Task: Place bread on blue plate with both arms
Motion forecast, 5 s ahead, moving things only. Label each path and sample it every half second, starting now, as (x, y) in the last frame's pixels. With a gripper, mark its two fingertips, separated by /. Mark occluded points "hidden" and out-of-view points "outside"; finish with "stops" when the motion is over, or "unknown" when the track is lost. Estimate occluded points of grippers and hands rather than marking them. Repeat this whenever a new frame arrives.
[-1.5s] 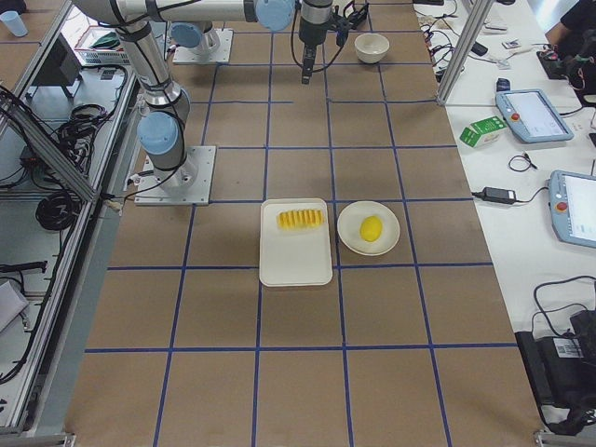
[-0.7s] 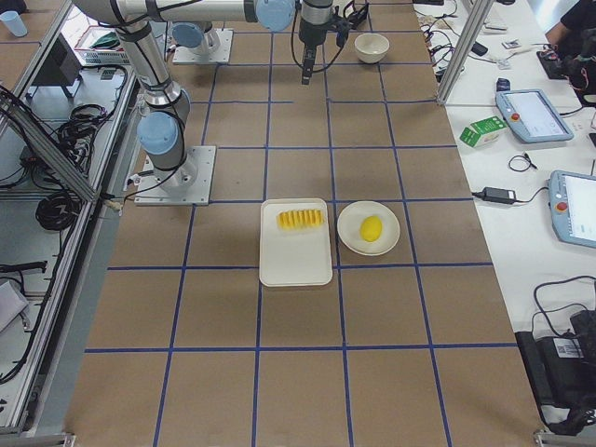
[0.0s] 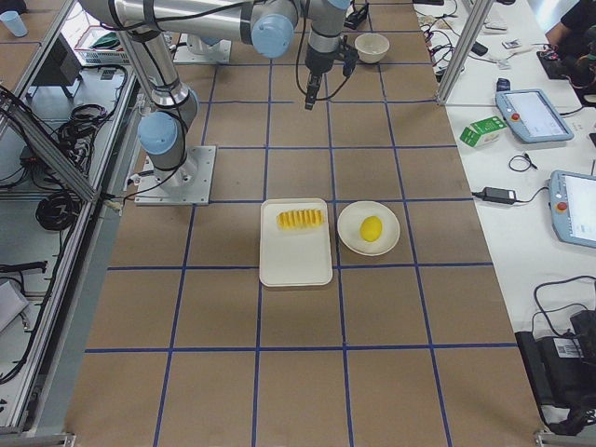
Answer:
yellow ridged bread: (300, 219) (300, 219) (300, 219) (300, 219) (300, 219) (301, 219) (303, 218) (316, 208) (323, 179) (324, 153) (325, 128)
right gripper: (308, 110)/(309, 103) (308, 153)/(309, 145) (308, 196)/(308, 186) (308, 221)/(308, 211) (307, 229)/(307, 217) (307, 227)/(308, 217) (310, 222)/(310, 215) (322, 213)/(322, 205) (329, 183)/(329, 176) (329, 157)/(329, 150) (328, 132)/(329, 125)

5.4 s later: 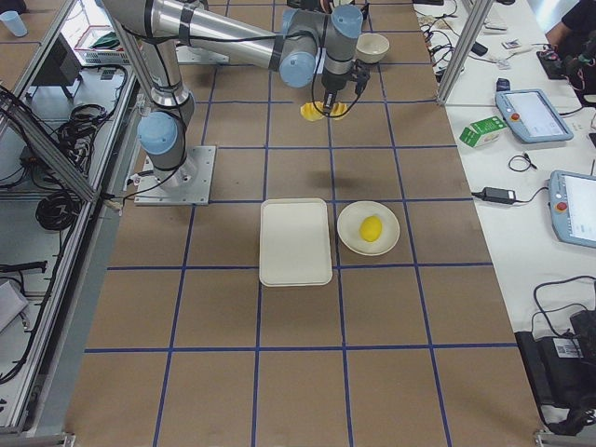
yellow ridged bread: (324, 111) (325, 101) (324, 96) (323, 93) (322, 91) (317, 93) stops
right gripper: (327, 115)/(328, 108) (327, 105)/(328, 99) (326, 100)/(327, 94) (325, 97)/(325, 91) (324, 94)/(324, 89) (319, 97)/(319, 91) (319, 97)/(319, 90) (321, 98)/(321, 89) (325, 97)/(325, 89) (321, 91)/(321, 85) (317, 85)/(317, 79)

